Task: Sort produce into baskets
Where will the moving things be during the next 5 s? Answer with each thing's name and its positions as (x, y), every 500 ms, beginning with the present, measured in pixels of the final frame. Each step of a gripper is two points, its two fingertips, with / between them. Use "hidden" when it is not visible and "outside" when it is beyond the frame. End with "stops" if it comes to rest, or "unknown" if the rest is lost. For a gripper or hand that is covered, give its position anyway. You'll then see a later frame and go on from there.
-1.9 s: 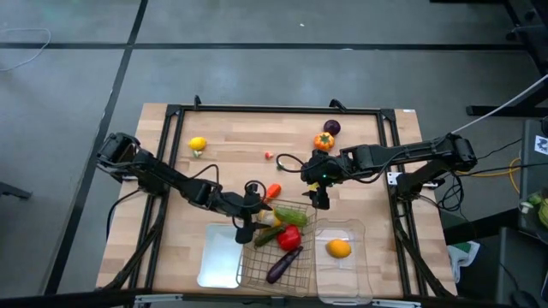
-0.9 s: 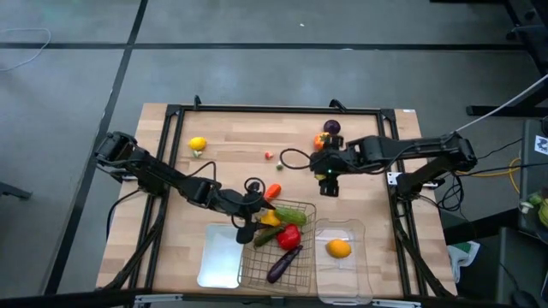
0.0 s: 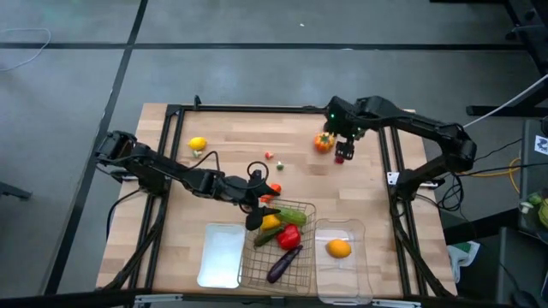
small dark red fruit: (339, 159) (339, 159) hidden hidden hidden hidden hidden (324, 169) (312, 173) (297, 181) (288, 183)
robot's left gripper: (280, 195)/(281, 211) (280, 195)/(281, 210) (280, 195)/(281, 210) (280, 195)/(281, 210) (280, 195)/(281, 210) (280, 195)/(281, 210) (280, 194)/(281, 210) (281, 187)/(283, 202) (284, 177)/(286, 191) (284, 173)/(287, 187) (284, 172)/(287, 187)
robot's right gripper: (341, 147)/(346, 132) (338, 152)/(345, 140) (339, 161)/(345, 149) (338, 164)/(344, 152) (338, 162)/(342, 155) (336, 164)/(338, 160) (328, 169)/(330, 166) (324, 171)/(325, 168) (310, 176)/(310, 173) (296, 183)/(295, 178) (287, 186)/(286, 180)

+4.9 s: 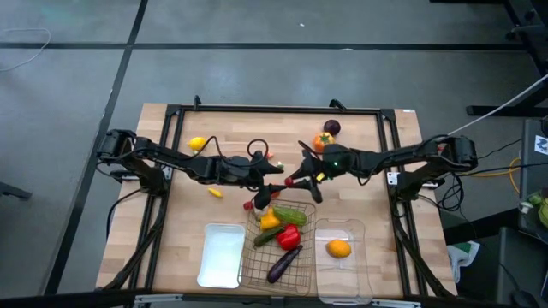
small dark red fruit: (289, 182) (287, 184) (287, 184) (287, 184) (287, 184) (284, 185) (271, 189) (257, 193) (244, 205) (232, 226) (226, 239)
robot's left gripper: (284, 172)/(287, 187) (284, 174)/(286, 185) (285, 176)/(287, 183) (286, 178)/(287, 183) (287, 180)/(287, 181) (287, 181)/(287, 181) (287, 180)/(287, 180) (273, 180)/(273, 180) (237, 205)/(237, 205) (226, 229)/(226, 229) (228, 238)/(228, 238)

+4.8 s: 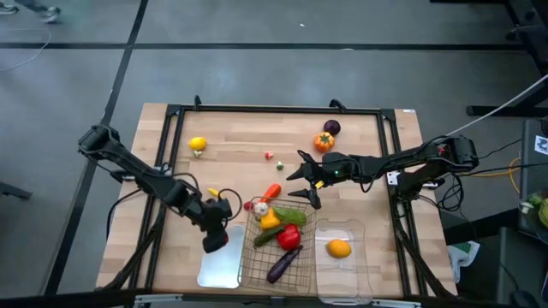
small dark red fruit: (224, 240) (229, 239) (234, 239) (237, 238) stops
robot's left gripper: (226, 236)/(226, 236) (229, 238)/(229, 240) (230, 237)/(230, 243) (229, 247)/(230, 253) (230, 244)/(231, 250) (224, 210)/(225, 216) (214, 185)/(216, 192) (213, 189)/(214, 195) (216, 190)/(216, 197) stops
robot's right gripper: (288, 193)/(287, 180) (289, 194)/(287, 180) (289, 194)/(288, 180) (289, 194)/(288, 180) (289, 194)/(288, 180) (289, 194)/(288, 180) (296, 183)/(296, 168) (315, 179)/(313, 164) (324, 173)/(326, 159) stops

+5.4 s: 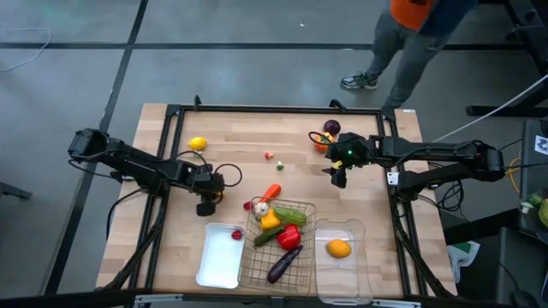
small yellow corn cob: (217, 193) (225, 194) (231, 201) (228, 226) (230, 235) (230, 235) hidden hidden hidden (217, 245) (217, 245)
robot's left gripper: (218, 193)/(218, 196) (228, 190)/(229, 192) (234, 203)/(234, 206) (230, 232)/(230, 235) (231, 238)/(231, 241) (231, 238)/(231, 241) (231, 236)/(231, 243) (231, 239)/(231, 247) (242, 225)/(242, 233) (236, 186)/(238, 194) (199, 156)/(206, 161)

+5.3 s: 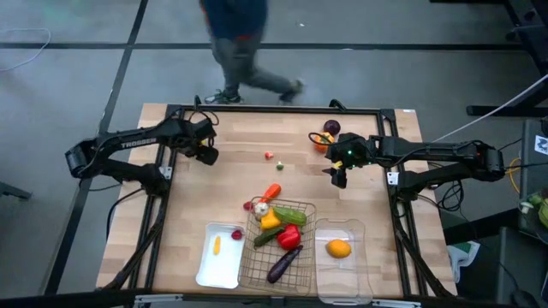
robot's left gripper: (194, 153)/(202, 156) (192, 155)/(200, 156) (194, 154)/(202, 155) (193, 155)/(199, 156) (194, 155)/(198, 156) (198, 159)/(202, 160) (206, 173)/(209, 174) (217, 186)/(219, 187) (228, 195)/(229, 196) (212, 232)/(214, 233) (209, 238)/(212, 240)

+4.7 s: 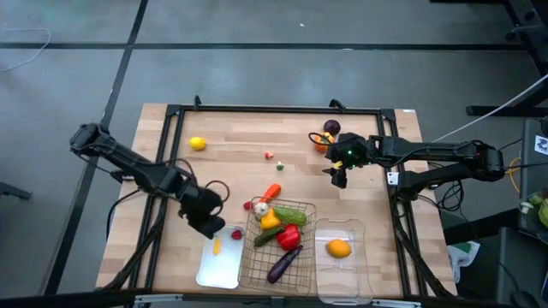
robot's left gripper: (209, 237)/(211, 239) (208, 241)/(211, 242) (209, 240)/(212, 242) (208, 240)/(213, 243) (212, 246)/(218, 249) (222, 250)/(226, 252) (242, 213)/(244, 217) (240, 196)/(242, 202) (236, 194)/(239, 201) (247, 197)/(247, 205) (249, 200)/(250, 208)

